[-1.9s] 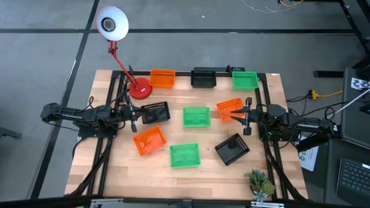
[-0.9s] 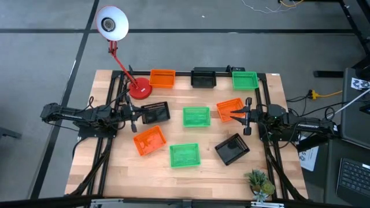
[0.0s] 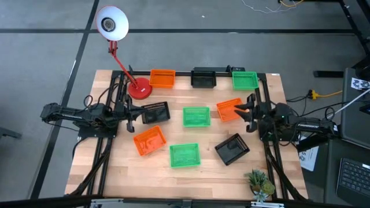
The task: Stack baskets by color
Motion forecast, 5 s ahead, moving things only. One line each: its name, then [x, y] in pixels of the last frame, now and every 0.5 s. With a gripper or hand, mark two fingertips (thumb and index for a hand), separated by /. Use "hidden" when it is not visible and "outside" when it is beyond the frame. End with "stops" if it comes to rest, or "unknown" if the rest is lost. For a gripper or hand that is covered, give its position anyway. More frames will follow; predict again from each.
green plastic basket: [197, 117] [197, 117] [197, 117] [197, 117] [197, 117] [197, 117] [197, 117] [197, 116] [197, 114] [202, 106] [232, 65]
robot's right gripper: [235, 110]/[235, 106] [241, 106]/[241, 102] [228, 109]/[228, 105] [227, 115]/[228, 111] [216, 115]/[217, 112] [205, 111]/[205, 108] [195, 112]/[194, 108] [196, 109]/[196, 105] [199, 110]/[199, 107] [202, 95]/[201, 95] [236, 54]/[236, 54]

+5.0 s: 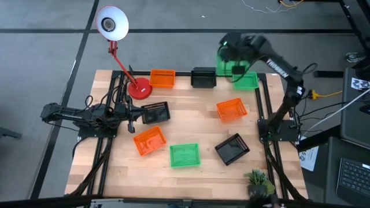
green plastic basket: [232, 65] [246, 69] [248, 75] [246, 76] [245, 76] [244, 77] stops
human hand: outside [277, 191]/[276, 181] [289, 190]/[291, 181] [285, 187]/[286, 178] [282, 186]/[283, 176] [281, 185]/[278, 174] [280, 187]/[279, 176] [277, 190]/[278, 180] [270, 190]/[271, 179] outside outside
robot's right gripper: [236, 54]/[236, 54] [246, 63]/[246, 63] [251, 69]/[251, 69] [247, 70]/[247, 70] [247, 67]/[247, 67] [246, 67]/[246, 67] [246, 69]/[246, 65] [246, 64]/[246, 60] [239, 62]/[240, 59] [247, 62]/[247, 62] [248, 66]/[248, 66]

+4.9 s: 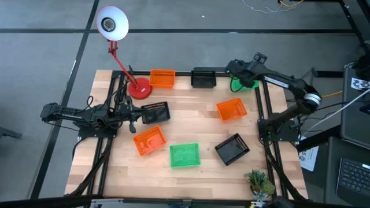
human hand: outside outside outside [275, 206]/[277, 200] [273, 205]/[274, 197] [270, 204]/[271, 194] [271, 204]/[273, 195] [272, 204]/[273, 196] outside outside outside
robot's right gripper: [256, 66]/[256, 66] [245, 66]/[245, 66] [243, 68]/[243, 68] [243, 72]/[243, 72] [241, 63]/[241, 63] [239, 67]/[239, 67] [240, 69]/[240, 69] [241, 69]/[241, 69] [248, 85]/[248, 85] [245, 98]/[245, 98] [245, 90]/[245, 90]

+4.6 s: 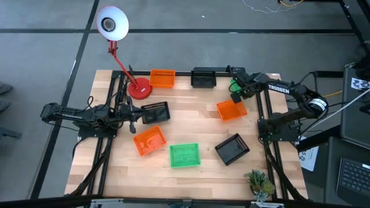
black plastic basket: [232, 149] [232, 149] [232, 149] [232, 149] [232, 149] [232, 149] [231, 148] [230, 147] [228, 146] [209, 118] [204, 89]
robot's right gripper: [244, 96]/[244, 96] [244, 88]/[244, 88] [232, 91]/[232, 91] [225, 111]/[225, 111] [226, 128]/[226, 128] [226, 137]/[225, 133] [225, 145]/[224, 141] [226, 144]/[225, 139] [225, 142]/[225, 141] [205, 119]/[205, 119] [200, 71]/[200, 71]

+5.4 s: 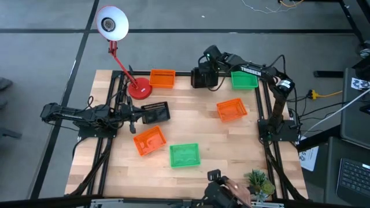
black plastic basket: [156, 113] [156, 113] [156, 113] [156, 113] [156, 113] [156, 113] [189, 104] stops
robot's left gripper: [148, 110]/[148, 111] [148, 110]/[148, 111] [148, 111]/[148, 111] [148, 110]/[148, 111] [140, 112]/[140, 112] [137, 118]/[137, 118] [162, 110]/[162, 110] [151, 109]/[151, 109] [146, 107]/[146, 107] stops
robot's right gripper: [203, 69]/[203, 69] [204, 68]/[205, 66] [203, 71]/[204, 67] [176, 101]/[176, 97] [201, 99]/[201, 95] [219, 89]/[221, 85] [225, 90]/[226, 86] [217, 89]/[219, 86] [200, 100]/[201, 97] [187, 113]/[187, 109] [186, 115]/[186, 111]

